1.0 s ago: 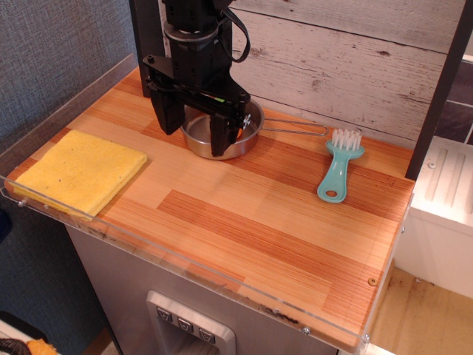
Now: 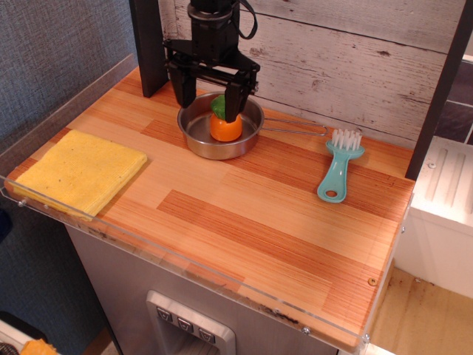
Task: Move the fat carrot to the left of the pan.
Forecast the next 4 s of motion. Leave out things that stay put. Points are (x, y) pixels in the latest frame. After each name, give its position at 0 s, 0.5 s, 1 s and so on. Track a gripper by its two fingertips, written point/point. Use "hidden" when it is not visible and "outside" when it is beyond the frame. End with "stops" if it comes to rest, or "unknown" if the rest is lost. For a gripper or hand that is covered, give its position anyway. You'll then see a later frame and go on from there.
orange toy carrot with green top: (225, 121) (225, 121) (222, 121) (198, 101) (156, 68) (145, 95) (147, 109) stops
black robot gripper: (186, 105)/(231, 121) (192, 111)/(235, 124) (200, 115)/(228, 125) (174, 96)/(202, 105) (131, 63)/(160, 71) (120, 90)/(147, 99) (117, 104)/(152, 115) (119, 84)/(162, 97) (150, 91)/(194, 108)

